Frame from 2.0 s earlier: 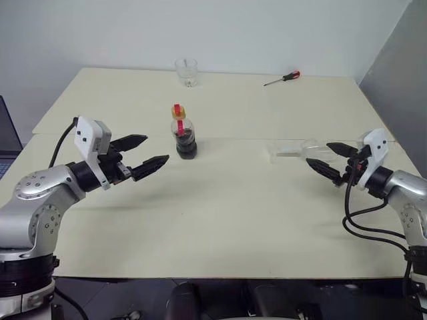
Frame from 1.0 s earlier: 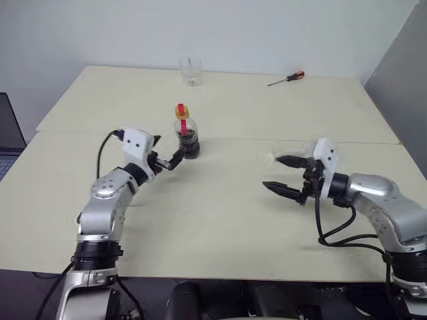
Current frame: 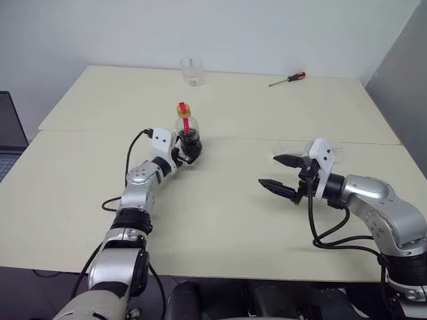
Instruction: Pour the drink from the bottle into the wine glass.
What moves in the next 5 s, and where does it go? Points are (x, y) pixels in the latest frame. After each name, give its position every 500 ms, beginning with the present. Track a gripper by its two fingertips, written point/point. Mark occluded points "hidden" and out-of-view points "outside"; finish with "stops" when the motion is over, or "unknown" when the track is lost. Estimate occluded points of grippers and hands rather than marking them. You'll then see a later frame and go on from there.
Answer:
plastic bottle of dark drink: (189, 135) (200, 138) (215, 142) (229, 145) (232, 146) (233, 147) (236, 148) (243, 151) (247, 153) (244, 153) (238, 151)
yellow bottle cap with red tape: (183, 109) (196, 113) (212, 118) (230, 120) (233, 121) (235, 120) (236, 120) (243, 123) (247, 127) (248, 129) (242, 127)
left gripper: (180, 135)/(202, 144) (195, 135)/(216, 141) (210, 138)/(231, 143) (223, 141)/(244, 145) (225, 141)/(246, 145) (226, 141)/(248, 145) (229, 140)/(251, 145) (238, 142)/(259, 150) (242, 144)/(262, 154) (238, 146)/(258, 155) (232, 144)/(252, 151)
right gripper: (258, 180)/(273, 158) (248, 159)/(267, 140) (235, 133)/(259, 118) (218, 125)/(244, 109) (219, 123)/(243, 110) (226, 120)/(236, 113) (229, 120)/(237, 110) (242, 126)/(249, 103) (248, 125)/(259, 97) (229, 124)/(255, 109) (233, 128)/(254, 117)

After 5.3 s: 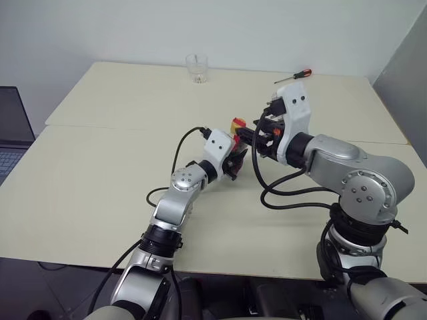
plastic bottle of dark drink: (234, 150) (231, 149) (236, 157) (241, 161) (242, 162) (243, 161) (249, 160) (250, 162) (252, 164) (252, 161) (253, 159)
yellow bottle cap with red tape: (238, 126) (231, 122) (237, 128) (244, 133) (246, 135) (248, 135) (253, 134) (254, 136) (256, 139) (256, 136) (256, 133)
left gripper: (228, 143)/(248, 149) (231, 141)/(247, 152) (243, 149)/(255, 162) (247, 153)/(258, 167) (247, 154)/(260, 167) (249, 154)/(261, 167) (252, 153)/(264, 166) (254, 155)/(266, 168) (256, 157)/(268, 170) (256, 154)/(268, 167) (256, 152)/(269, 165)
right gripper: (236, 130)/(253, 121) (263, 125)/(287, 111) (244, 131)/(270, 112) (229, 132)/(256, 118) (229, 133)/(254, 122) (234, 134)/(253, 126) (242, 136)/(252, 126) (245, 146)/(247, 129) (248, 157)/(243, 131) (248, 142)/(261, 115) (246, 132)/(272, 111)

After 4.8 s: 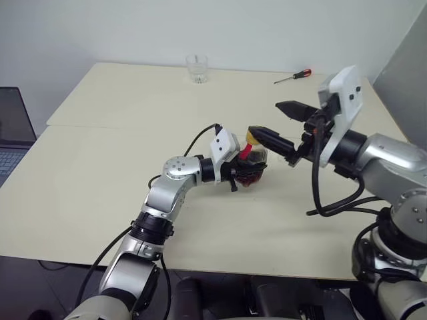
right gripper: (248, 128)/(275, 105) (242, 139)/(269, 121) (238, 129)/(266, 114) (246, 133)/(272, 116) (256, 133)/(282, 113) (241, 133)/(267, 115) (238, 128)/(265, 112) (242, 126)/(269, 111) (250, 135)/(275, 119) (247, 141)/(270, 123) (240, 130)/(266, 116)

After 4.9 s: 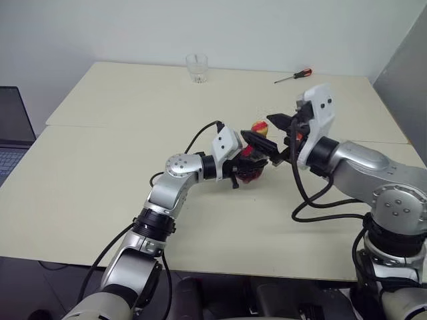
yellow bottle cap with red tape: (260, 129) (260, 127) (260, 127) (259, 128) (258, 129) (259, 128) (259, 128) (259, 128) (269, 119) (312, 103) (357, 171)
right gripper: (240, 131)/(266, 117) (241, 126)/(267, 112) (244, 128)/(269, 114) (249, 136)/(272, 118) (247, 141)/(270, 120) (241, 127)/(266, 110) (240, 124)/(266, 108) (243, 129)/(266, 114) (256, 120)/(268, 111) (300, 102)/(311, 97) (347, 168)/(357, 166)

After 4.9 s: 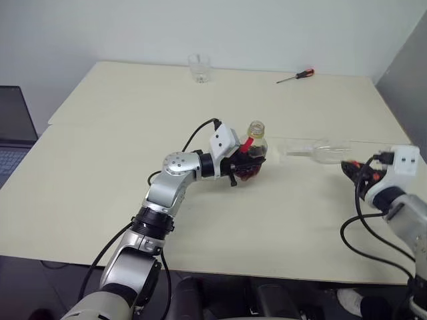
plastic bottle of dark drink: (252, 153) (253, 151) (252, 150) (195, 132) (149, 138) (135, 143) (136, 144) (138, 143) (135, 144) (132, 145) (130, 145)
yellow bottle cap with red tape: (352, 167) (377, 191) (364, 194) hidden hidden hidden hidden hidden hidden hidden hidden
left gripper: (254, 147)/(266, 159) (256, 145)/(268, 157) (254, 143)/(266, 155) (189, 127)/(208, 131) (138, 133)/(160, 135) (124, 140)/(152, 141) (133, 154)/(163, 157) (153, 177)/(180, 183) (189, 170)/(211, 183) (215, 156)/(232, 178) (220, 150)/(237, 174)
right gripper: (341, 163)/(351, 161) (370, 189)/(380, 185) (361, 167)/(390, 175) (265, 171)/(285, 152) (227, 178)/(241, 152) (220, 182)/(232, 155) (230, 174)/(243, 151) (250, 160)/(266, 145) (271, 148)/(288, 150) (285, 144)/(298, 166) (294, 136)/(303, 162)

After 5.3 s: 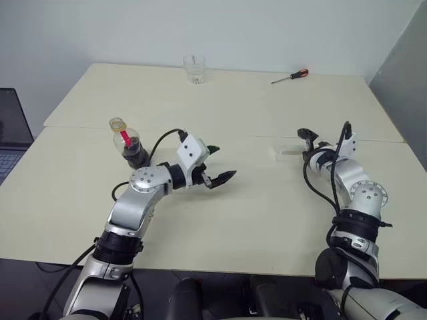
clear wine glass: (311, 151) (311, 151) (279, 133) (240, 112) (227, 131) (231, 139) (234, 142) stops
left gripper: (220, 148)/(237, 171) (217, 144)/(235, 167) (202, 155)/(220, 176) (183, 169)/(202, 189) (184, 166)/(203, 187) (185, 162)/(203, 184) (174, 172)/(194, 191) (138, 184)/(164, 193) (110, 167)/(142, 171) (118, 149)/(150, 156) (127, 144)/(157, 149)
right gripper: (298, 131)/(305, 157) (296, 137)/(301, 155) (268, 134)/(275, 143) (234, 130)/(243, 129) (224, 148)/(233, 146) (225, 156)/(235, 152) (244, 173)/(254, 160) (260, 168)/(270, 139) (242, 154)/(247, 116) (229, 162)/(234, 124) (227, 162)/(232, 124)

